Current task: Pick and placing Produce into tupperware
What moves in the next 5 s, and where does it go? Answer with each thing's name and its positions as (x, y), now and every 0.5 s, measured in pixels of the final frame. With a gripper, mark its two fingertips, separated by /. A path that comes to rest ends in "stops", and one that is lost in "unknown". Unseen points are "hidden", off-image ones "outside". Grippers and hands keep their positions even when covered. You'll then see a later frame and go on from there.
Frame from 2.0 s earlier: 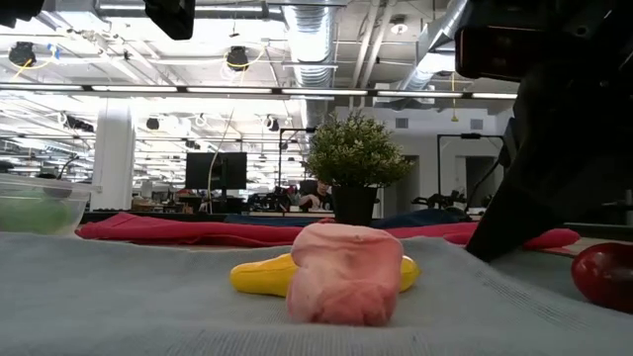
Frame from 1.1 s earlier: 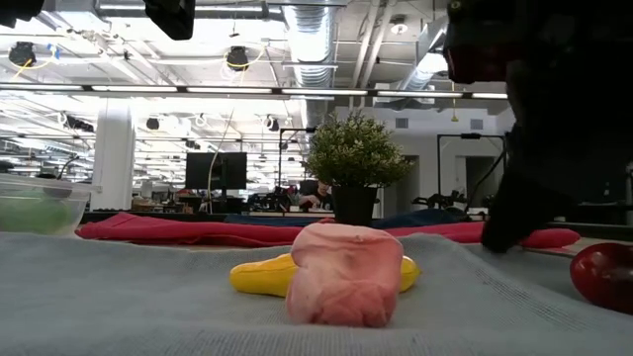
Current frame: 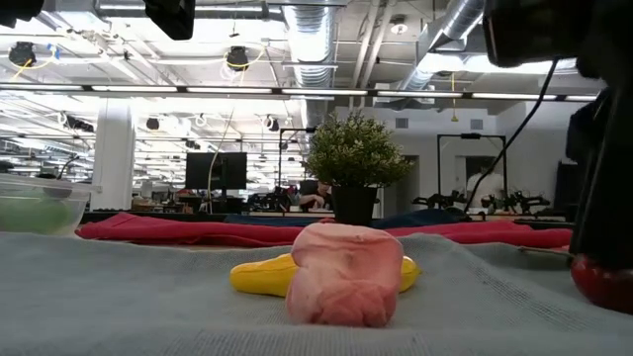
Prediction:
dark red round fruit: (612, 278) (621, 276) (630, 275) (574, 237) (420, 95) hidden hidden hidden hidden hidden hidden
robot's right gripper: (596, 262)/(581, 272) (567, 264)/(562, 267) (566, 272)/(565, 272) (502, 233)/(502, 233) (385, 84)/(385, 84) outside outside outside outside outside outside

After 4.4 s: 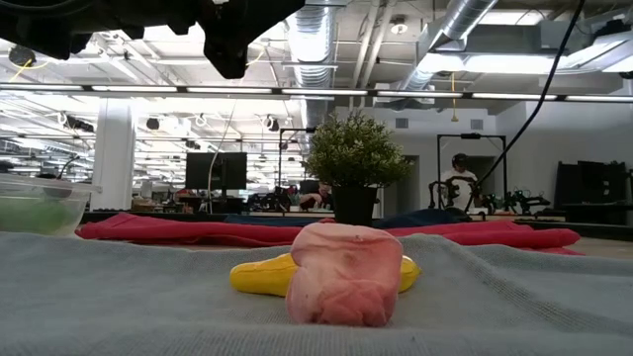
dark red round fruit: hidden hidden hidden hidden hidden hidden hidden (240, 20) (139, 75) (62, 111) (0, 142)
robot's left gripper: outside outside outside outside outside outside outside (264, 19)/(263, 4) (147, 101)/(144, 91) (32, 151)/(31, 140) outside
robot's right gripper: outside outside outside outside outside outside outside outside (510, 35)/(512, 37) (489, 49)/(497, 48) (489, 46)/(496, 47)

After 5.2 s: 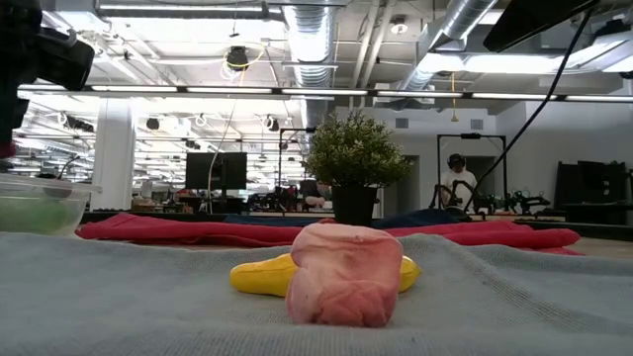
dark red round fruit: (0, 145) (0, 218) stops
pink toy produce: (345, 276) (345, 276) (345, 276) (345, 276) (345, 276) (345, 276) (345, 276) (347, 275) (350, 259) (347, 160) (343, 60)
yellow toy squash: (325, 274) (325, 274) (325, 274) (325, 274) (325, 274) (325, 274) (322, 274) (309, 275) (301, 279) (305, 276) (308, 274)
robot's left gripper: outside outside (124, 121)/(120, 85) (211, 37)/outside outside outside outside outside outside outside outside
robot's right gripper: (489, 46)/(496, 47) (487, 45)/(495, 46) (459, 51)/(474, 55) (434, 49)/(417, 77) outside/(451, 19) (371, 122)/(346, 164) (363, 234)/(335, 236) (353, 263)/(335, 258) (345, 264)/(340, 262) (308, 140)/(307, 145) (327, 55)/(328, 59)

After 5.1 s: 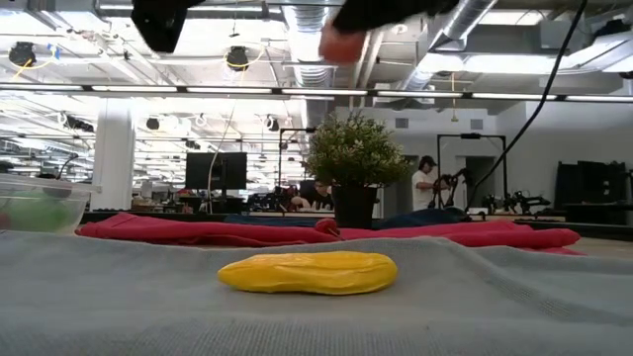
robot's left gripper: outside (249, 14)/outside (280, 5)/outside outside outside outside outside outside outside outside outside
robot's right gripper: (340, 29)/(341, 33) outside outside outside outside outside outside outside outside outside outside

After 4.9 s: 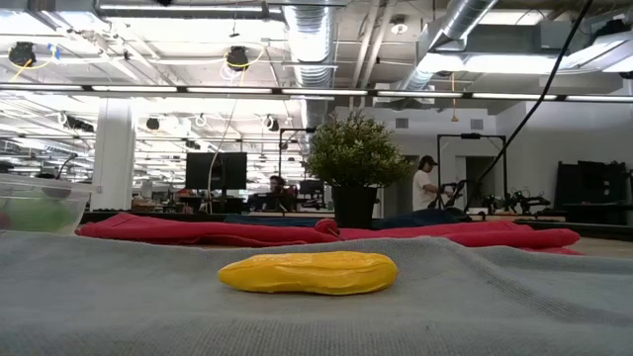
pink toy produce: hidden (116, 22) (52, 80) (30, 102) hidden hidden (7, 207) (10, 202) stops
clear plastic tupperware: (30, 207) (30, 207) (30, 207) (30, 207) (30, 207) (36, 205) (44, 202) stops
robot's left gripper: outside (112, 39)/(110, 29) (34, 90)/(34, 86) outside outside outside (37, 184)/(10, 192) (152, 46)/(135, 27) outside outside outside
robot's right gripper: outside outside outside outside outside outside outside/(430, 17) outside/(430, 4) (455, 122)/(394, 132) (437, 69)/(375, 105) (376, 141)/(341, 155)

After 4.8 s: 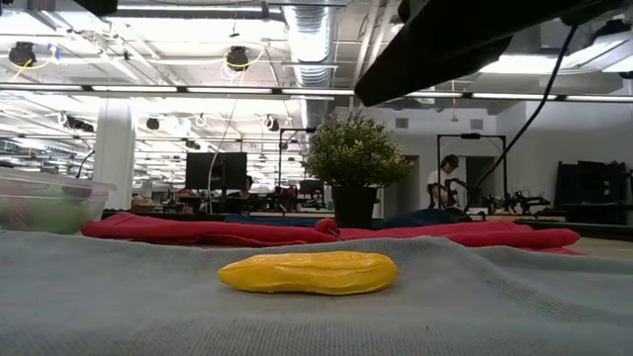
yellow toy squash: (309, 273) (309, 273) (309, 273) (309, 273) (309, 273) (309, 269) (313, 247) (316, 256) (310, 259) (304, 261) (303, 261)
robot's right gripper: (410, 51)/(359, 98) (358, 233)/(331, 211) (352, 225)/(332, 212) (359, 233)/(340, 221) (355, 231)/(340, 221) (360, 298)/(349, 272) (348, 307)/(341, 289) (354, 319)/(342, 296) (332, 306)/(323, 274) (310, 277)/(306, 254) (321, 279)/(317, 255)

